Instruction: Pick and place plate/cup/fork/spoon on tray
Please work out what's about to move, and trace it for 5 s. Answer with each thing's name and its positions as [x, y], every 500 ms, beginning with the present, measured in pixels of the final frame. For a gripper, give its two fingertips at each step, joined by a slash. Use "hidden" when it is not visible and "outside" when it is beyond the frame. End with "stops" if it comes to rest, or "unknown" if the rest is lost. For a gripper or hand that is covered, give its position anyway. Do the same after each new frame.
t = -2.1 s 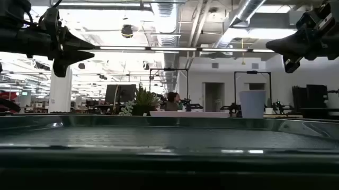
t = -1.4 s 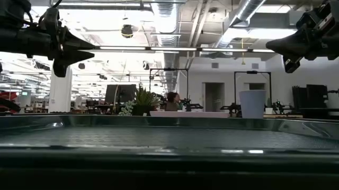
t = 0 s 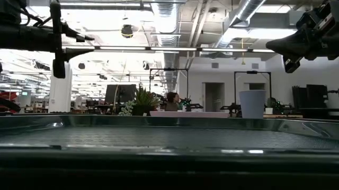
blue ribbed cup: [253, 105] [253, 105] [253, 105] [253, 105] [253, 105] [253, 105] [254, 105] [252, 81] [252, 65] [255, 80] [258, 95]
robot's left gripper: [94, 48]/[94, 40] [89, 28]/[87, 19] [87, 10]/outside [103, 12]/outside [109, 30]/[119, 16] [110, 33]/[119, 20] [108, 41]/[118, 29] stops
robot's right gripper: [266, 49]/[265, 51] [266, 43]/[265, 45] outside [265, 22]/[275, 29] [264, 63]/[276, 64] [259, 84]/[272, 87] [259, 98]/[269, 99] [263, 83]/[263, 83] [258, 61]/[258, 61] [267, 83]/[267, 83] [262, 88]/[262, 88]

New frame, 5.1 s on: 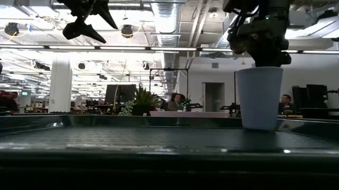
pale purple plate: [189, 115] [189, 115] [189, 115] [189, 115] [189, 115] [189, 115] [189, 115] [189, 115] [189, 115] [202, 94] [221, 19]
robot's right gripper: [261, 90]/[261, 90] [256, 90]/[257, 90] [256, 90]/[257, 91] [259, 94]/[260, 95] [259, 94]/[262, 96] [246, 64]/[253, 71] [227, 79]/[237, 82] [219, 109]/[231, 110] [223, 121]/[228, 122] [230, 95]/[230, 95] [232, 24]/[232, 24]

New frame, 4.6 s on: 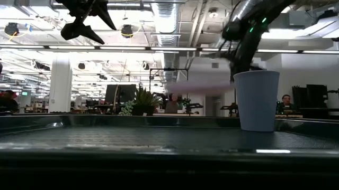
pale purple plate: [206, 87] [225, 2] hidden [238, 8] [249, 74] [249, 117] [248, 126] [251, 125] [254, 124] stops
robot's left gripper: [105, 43]/[115, 31] [105, 43]/[115, 31] [103, 43]/[113, 30] [103, 43]/[112, 30] [102, 45]/[110, 32] [102, 45]/[110, 32] [102, 45]/[110, 32] [102, 45]/[110, 32] [102, 44]/[110, 32] [96, 75]/[102, 72] [104, 104]/[97, 103]
robot's right gripper: [228, 83]/[229, 84] [238, 8]/[238, 8] outside outside outside outside outside outside outside [311, 40]/[335, 52] [302, 33]/[319, 46]

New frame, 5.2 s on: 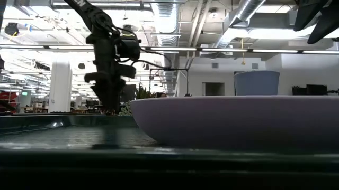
metal fork with orange handle: hidden hidden hidden hidden hidden hidden [121, 108] [139, 82] [143, 56] [139, 49] [138, 46]
robot's left gripper: [116, 109]/[110, 110] [126, 107]/[117, 110] [124, 108]/[113, 110] [122, 114]/[110, 117] [120, 121]/[109, 124] [115, 123]/[114, 123] [125, 114]/[125, 114] [147, 81]/[148, 81] [152, 50]/[152, 50] [146, 47]/[146, 47] [139, 46]/[139, 46]
robot's right gripper: [300, 34]/[316, 46] [301, 33]/[317, 46] [301, 33]/[316, 46] [300, 34]/[316, 46] [300, 32]/[315, 45] [300, 31]/[315, 44] [273, 26]/[287, 39] [213, 38]/[226, 49] [176, 23]/[185, 34] [170, 23]/[179, 33] [189, 18]/[196, 29]

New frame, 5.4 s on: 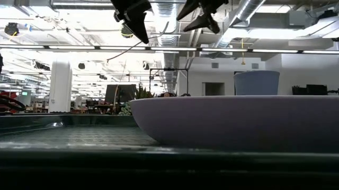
metal fork with orange handle: [139, 44] [135, 46] [133, 47] [135, 46] [137, 45] [138, 44] [137, 50] [119, 69] [98, 91] [81, 111] [82, 117]
robot's left gripper: [147, 42]/[147, 42] [141, 46]/[141, 46] [141, 47]/[141, 47] [143, 46]/[143, 46] [146, 45]/[146, 45] [149, 43]/[149, 43] [132, 15]/[135, 4] outside outside [106, 0]/outside [106, 1]/outside
robot's right gripper: [175, 19]/[182, 31] [166, 20]/[174, 32] [159, 26]/[167, 38] [161, 29]/[168, 39] [163, 32]/[166, 36] [166, 36]/[166, 36] [167, 41]/[167, 41] [143, 49]/[143, 49] [126, 66]/[126, 66] [118, 80]/[118, 81] [117, 88]/[117, 88]

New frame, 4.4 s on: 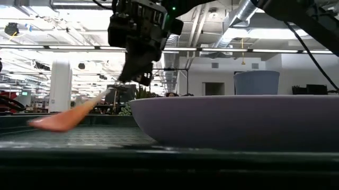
metal fork with orange handle: [81, 109] [82, 116] [78, 120] [80, 124] [85, 124] [88, 124] [91, 124] [92, 127] [91, 129] [88, 130] [88, 130]
robot's left gripper: outside [106, 1]/outside [106, 1]/outside [106, 1]/outside [106, 1]/outside [106, 1]/outside [106, 1]/outside [106, 1]/outside [106, 1]/outside [106, 1]/outside [96, 30]/[100, 27]
robot's right gripper: [123, 78]/[123, 78] [117, 88]/[117, 88] [111, 90]/[111, 91] [116, 109]/[116, 109] [115, 111]/[115, 112] [115, 110]/[116, 113] [115, 108]/[116, 115] [110, 106]/[113, 120] [110, 105]/[113, 120] [105, 103]/[108, 118] [143, 41]/[144, 59]

